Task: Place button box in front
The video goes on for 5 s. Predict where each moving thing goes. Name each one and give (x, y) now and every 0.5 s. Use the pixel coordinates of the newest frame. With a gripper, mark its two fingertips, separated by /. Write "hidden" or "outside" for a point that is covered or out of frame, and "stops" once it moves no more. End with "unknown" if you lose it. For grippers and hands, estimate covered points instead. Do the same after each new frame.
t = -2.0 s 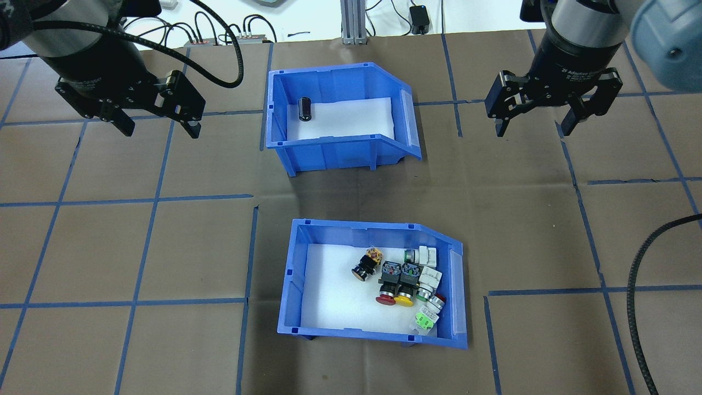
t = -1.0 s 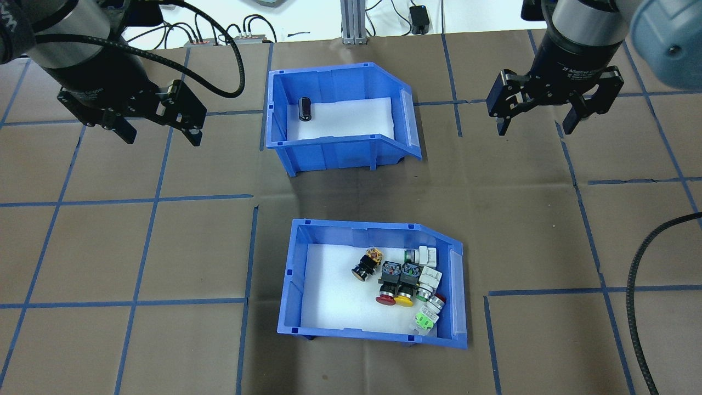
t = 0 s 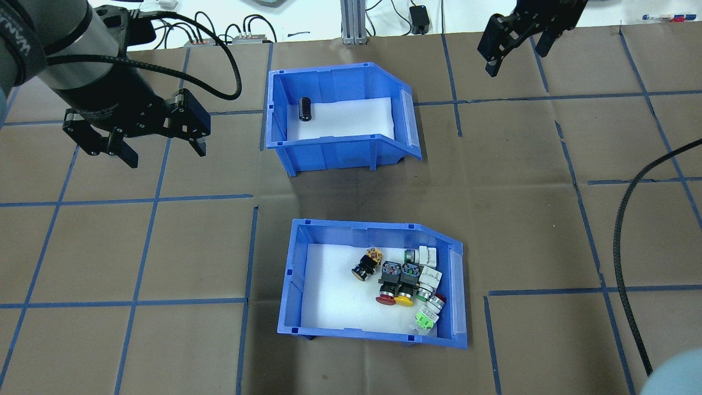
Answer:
blue bin with push buttons: (372, 282) (372, 282) (372, 282) (372, 282) (372, 282) (372, 282) (372, 282) (372, 282) (373, 283) (376, 286) (361, 261)
blue bin with black capacitors: (341, 117) (341, 117) (341, 117) (341, 117) (341, 117) (341, 117) (341, 117) (341, 117) (351, 109) (381, 69) (451, 47)
robot's left gripper: (139, 162)/(201, 152) (150, 250)/(201, 207) (215, 330)/(245, 270) (270, 364)/(288, 304) (317, 360)/(328, 303) (331, 364)/(341, 309) (334, 368)/(343, 315) (336, 366)/(343, 324) (344, 351)/(348, 327) (365, 343)/(365, 343) (358, 314)/(358, 314)
robot's right gripper: (492, 73)/(539, 54) (459, 57)/(485, 24) (392, 76)/(406, 40) (339, 110)/(345, 74) (316, 139)/(318, 105) (320, 153)/(322, 119) (326, 165)/(328, 139) (327, 158)/(328, 152) (331, 140)/(331, 139) (361, 102)/(361, 101) (447, 73)/(447, 72)

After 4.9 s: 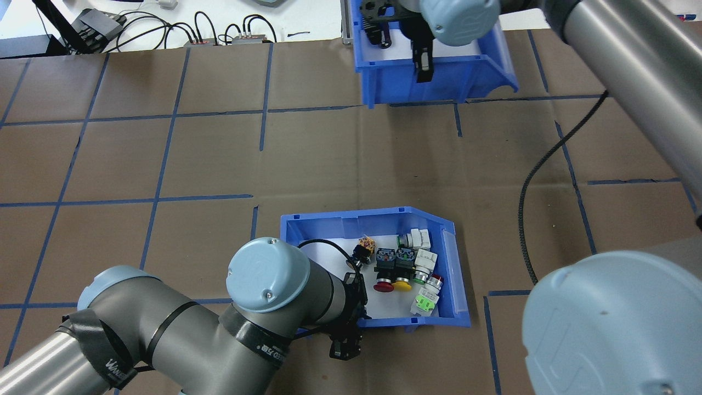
blue bin with push buttons: (371, 270) (321, 224) (274, 172) (295, 119) (356, 111) (370, 115) stops
blue bin with black capacitors: (432, 44) (526, 60) (584, 99) (607, 117) (609, 118) (608, 120) (608, 122) (590, 153) (540, 188) (504, 216) (472, 237)
robot's left gripper: (365, 324)/(365, 324) (318, 278)/(318, 278) (268, 220)/(268, 220) (288, 156)/(288, 156) (348, 144)/(348, 144) (359, 161)/(369, 126) (345, 151)/(358, 115) (260, 141)/(284, 102) (151, 145)/(203, 121) (116, 180)/(178, 173) (121, 192)/(182, 189)
robot's right gripper: (425, 75)/(425, 74) (523, 89)/(523, 88) (584, 136)/(583, 135) (610, 157)/(610, 156) (614, 159)/(613, 158) (613, 161)/(613, 160) (613, 163)/(613, 161) (602, 199)/(602, 197) (544, 237)/(544, 235) (501, 268)/(500, 267) (466, 289)/(466, 287)

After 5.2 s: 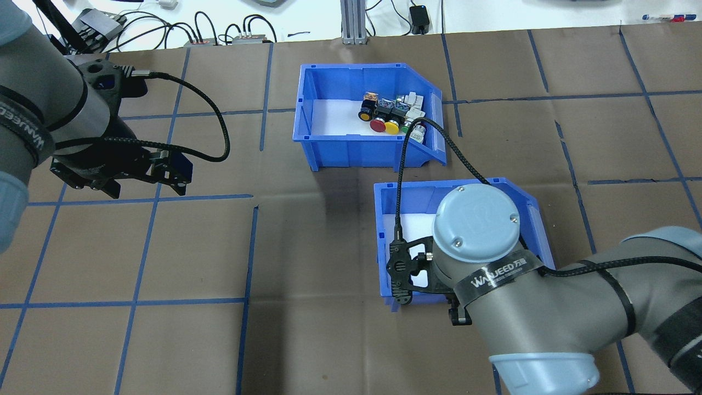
blue bin with black capacitors: (461, 241) (423, 244) (413, 247) (405, 248) stops
robot's right gripper: (452, 294)/(452, 292) (408, 296)/(408, 294) (399, 298)/(399, 296) (393, 302)/(392, 295) (390, 320)/(388, 270) (392, 308)/(391, 257) (423, 271)/(433, 218) (466, 198)/(503, 159) (485, 139)/(541, 130) (487, 132)/(546, 133) (496, 132)/(555, 133)

